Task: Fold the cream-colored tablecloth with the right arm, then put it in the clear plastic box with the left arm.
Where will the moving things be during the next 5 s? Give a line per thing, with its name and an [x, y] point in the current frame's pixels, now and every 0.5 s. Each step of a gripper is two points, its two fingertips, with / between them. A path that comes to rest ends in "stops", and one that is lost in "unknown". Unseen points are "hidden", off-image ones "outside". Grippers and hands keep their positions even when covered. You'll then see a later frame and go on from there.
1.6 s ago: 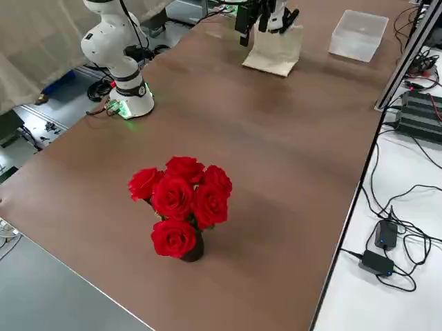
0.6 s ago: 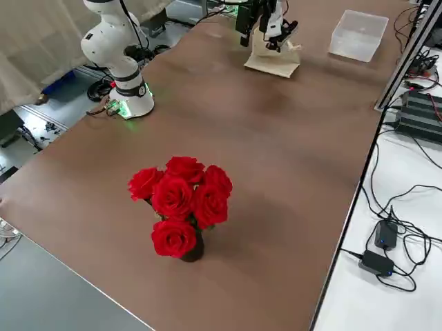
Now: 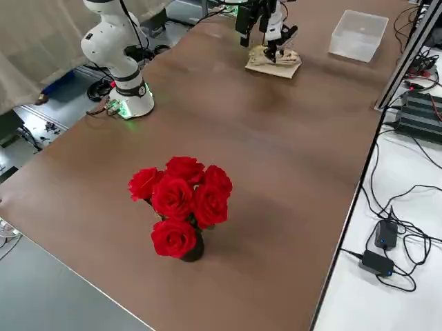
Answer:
robot's left gripper: [274, 61]/[281, 54] [275, 55]/[286, 45] [297, 36]/[304, 29] [303, 30]/[307, 30] [292, 45]/[299, 44] [298, 43]/[303, 42] [305, 30]/[308, 31] [300, 25]/[302, 28] [295, 33]/[298, 37] [288, 43]/[291, 47] [286, 51]/[289, 55]

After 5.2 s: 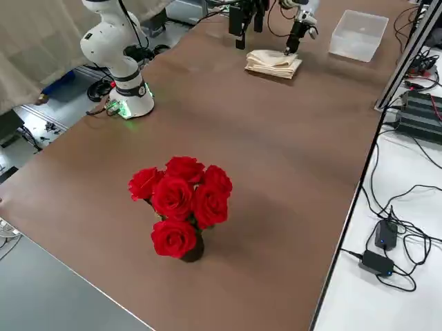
cream-colored tablecloth: [274, 63] [273, 65] [274, 65] [278, 63] [292, 42] [307, 20] [321, 3] [334, 5] [347, 8] [351, 15] [354, 21]
robot's left gripper: [286, 54]/[289, 58] [283, 60]/[285, 62] [286, 62]/[286, 63] [290, 57]/[290, 58] [299, 41]/[299, 42] [313, 11]/[313, 12] outside outside outside [358, 3]/[360, 3] [362, 12]/[364, 12]

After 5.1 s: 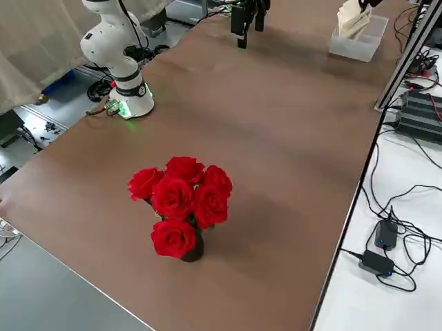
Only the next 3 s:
cream-colored tablecloth: [354, 22] [358, 26] [361, 29] stops
robot's left gripper: [362, 13]/[364, 13] [358, 12]/[371, 11] outside outside outside outside outside

